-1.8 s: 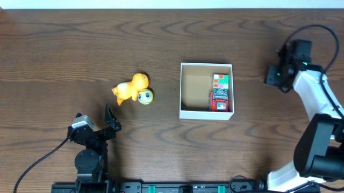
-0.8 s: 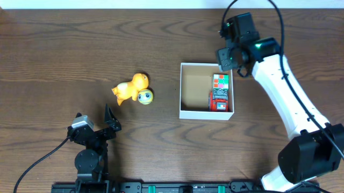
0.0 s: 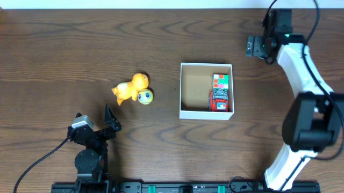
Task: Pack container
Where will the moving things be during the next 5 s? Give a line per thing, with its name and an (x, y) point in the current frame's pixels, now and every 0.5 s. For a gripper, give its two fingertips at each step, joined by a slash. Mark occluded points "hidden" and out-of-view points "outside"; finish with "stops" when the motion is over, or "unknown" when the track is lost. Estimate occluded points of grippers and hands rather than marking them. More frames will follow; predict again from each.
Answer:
robot's right gripper: (250, 47)/(276, 48) (253, 44)/(278, 46) (255, 55)/(278, 58) (256, 57)/(272, 59) (258, 58)/(270, 60) (258, 54)/(270, 55) (240, 39)/(253, 38) (220, 61)/(234, 57) (219, 76)/(232, 73) (216, 77)/(229, 73) (214, 77)/(231, 72)

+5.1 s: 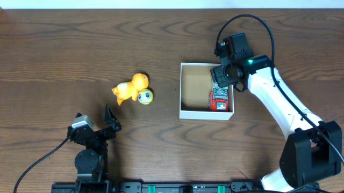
robot's left gripper: (81, 114)/(107, 105) (81, 114)/(107, 105) (81, 114)/(107, 105) (81, 114)/(107, 105) (81, 114)/(107, 105) (81, 114)/(107, 105) (81, 114)/(107, 105) (82, 112)/(107, 104) (84, 99)/(109, 91) (99, 52)/(126, 49) (127, 59)/(149, 70)
robot's right gripper: (214, 77)/(231, 72) (222, 63)/(242, 58) (245, 52)/(271, 51) (254, 53)/(283, 52) (284, 56)/(314, 61) stops

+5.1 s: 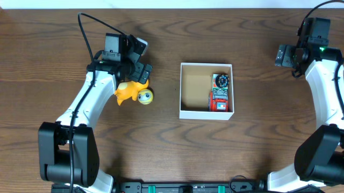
orange animal toy: (131, 88) (131, 88) (129, 88) (124, 81) (127, 59) (157, 52) (181, 50) (184, 63) (189, 74) (198, 74) (203, 76)
yellow ball with eyes: (145, 96) (145, 96) (145, 96) (144, 93) (148, 88) (148, 88) (149, 88) hidden hidden (149, 88) (149, 88)
robot's left gripper: (127, 60)/(149, 71) (127, 64)/(148, 76) (127, 73)/(146, 84) (130, 76)/(131, 77) (137, 31)/(138, 32) (167, 32)/(168, 32) (187, 36)/(188, 36) (197, 50)/(198, 50) (193, 61)/(193, 61) (204, 63)/(204, 63) (205, 68)/(206, 68)

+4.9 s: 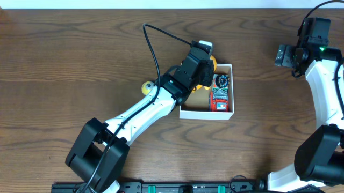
orange animal toy: (204, 75) (200, 81) (201, 82) (201, 82) (201, 83) (200, 85) (200, 85) (200, 86) (199, 86) (199, 78) (196, 76)
robot's left gripper: (207, 65)/(208, 65) (200, 72)/(206, 73) (196, 62)/(208, 63) (197, 72)/(198, 72) (190, 80)/(201, 83) (189, 81)/(201, 85) (189, 82)/(200, 89) (190, 82)/(199, 89) (194, 86)/(194, 87) (195, 80)/(195, 81) (190, 83)/(190, 83)

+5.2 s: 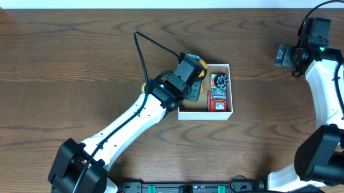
orange animal toy: (194, 78) (196, 88) (197, 93) stops
yellow ball with eyes: (149, 88) (149, 88) (149, 88) hidden hidden hidden hidden hidden hidden (181, 67) hidden
robot's left gripper: (190, 83)/(190, 83) (191, 88)/(191, 88) (186, 91)/(200, 93) (174, 80)/(188, 81) (138, 79)/(157, 68) (137, 90)/(155, 79) (141, 94)/(153, 86) (146, 90)/(149, 88) (156, 61)/(159, 59) (186, 70)/(189, 70) (186, 72)/(193, 72)

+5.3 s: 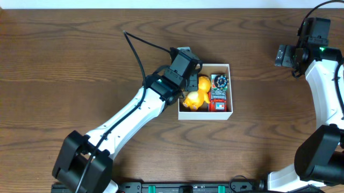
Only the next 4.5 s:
robot's left gripper: (185, 76)/(193, 76) (180, 76)/(196, 76) (180, 73)/(197, 73) (149, 64)/(167, 59) (107, 70)/(128, 59) (96, 72)/(118, 59) stops
robot's right gripper: (284, 56)/(313, 62) (284, 56)/(313, 62) (284, 56)/(313, 62) (284, 56)/(313, 62) (284, 56)/(313, 62) (284, 56)/(313, 62) (284, 56)/(313, 62) (284, 56)/(313, 62) (284, 56)/(313, 62) (278, 49)/(307, 55)

